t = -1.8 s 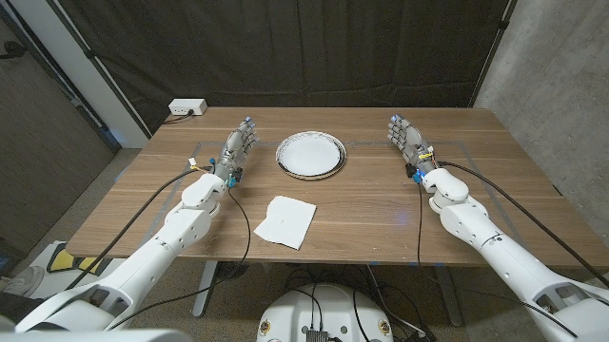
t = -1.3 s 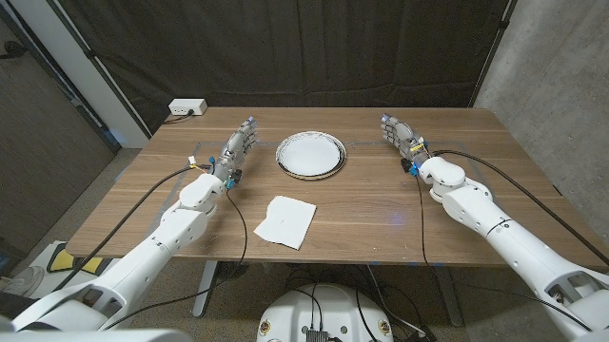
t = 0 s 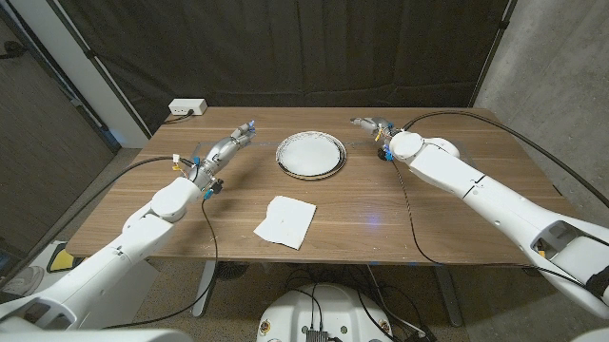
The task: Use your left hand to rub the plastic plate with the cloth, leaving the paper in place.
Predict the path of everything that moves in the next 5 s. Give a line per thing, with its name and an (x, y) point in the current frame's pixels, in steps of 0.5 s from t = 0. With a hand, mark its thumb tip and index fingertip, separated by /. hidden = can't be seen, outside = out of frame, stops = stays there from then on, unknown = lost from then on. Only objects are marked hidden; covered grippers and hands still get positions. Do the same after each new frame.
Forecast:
left robot hand: (246, 140)/(253, 123) (249, 147)/(256, 132) (252, 155)/(259, 142) (258, 170)/(267, 156) (261, 185)/(273, 169) (263, 201)/(278, 182) (265, 214)/(283, 193) (266, 221)/(287, 199) (267, 225)/(289, 204) (268, 229)/(289, 208) (269, 232)/(289, 212)
right robot hand: (362, 126)/(351, 120) (347, 127)/(344, 121) (333, 127)/(336, 122) (327, 130)/(333, 125) (324, 133)/(332, 128) (321, 136)/(331, 132) (319, 141)/(330, 137) (318, 143)/(329, 142) (319, 145)/(329, 144) stops

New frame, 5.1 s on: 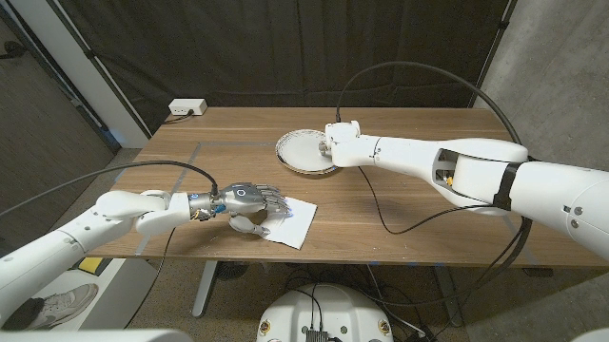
white paper cloth: (288, 221) (286, 219) (284, 216) (283, 202) (282, 174) (280, 153) (280, 134) (291, 131) (298, 132) (300, 138) (302, 145)
left robot hand: (269, 233)/(289, 213) (268, 226)/(282, 213) (266, 219)/(275, 213) (265, 203)/(271, 201) (265, 177)/(271, 174) (264, 157)/(269, 154) (265, 140)/(271, 136) (278, 136)/(284, 132) (285, 135)/(292, 130) (287, 141)/(294, 137) (288, 148)/(295, 145)

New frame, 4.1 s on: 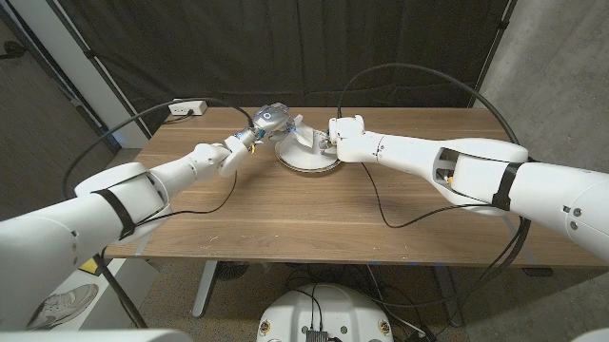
white paper cloth: (299, 132) (300, 140) (302, 147) (306, 157) (317, 171) (316, 177) (303, 164) (291, 150) (289, 146) (299, 156) (313, 165)
left robot hand: (286, 135)/(293, 130) (287, 142)/(294, 139) (288, 150)/(295, 147) (292, 159)/(299, 157) (302, 175)/(309, 173) (301, 178)/(308, 178) (287, 164)/(294, 163) (275, 151)/(282, 149) (273, 149)/(280, 147) (285, 159)/(292, 157) (298, 171)/(305, 170)

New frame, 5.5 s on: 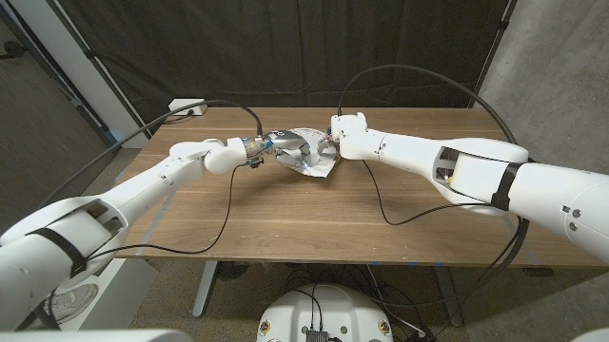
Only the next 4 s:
white paper cloth: (315, 161) (312, 154) (304, 142) (293, 129) (276, 122) (258, 125) (253, 136) (251, 148) (250, 158)
left robot hand: (301, 165)/(308, 163) (297, 153)/(305, 151) (288, 141)/(297, 137) (275, 131)/(283, 126) (261, 125)/(269, 121) (246, 128)/(252, 124) (246, 133)/(249, 124) (250, 138)/(250, 124) (253, 143)/(251, 123)
right robot hand: (319, 148)/(329, 147) (320, 148)/(329, 146) (321, 144)/(331, 140) (320, 137)/(330, 129) (324, 131)/(335, 123) (332, 123)/(343, 118) (337, 120)/(348, 116) (342, 118)/(353, 114) (345, 116)/(357, 113)

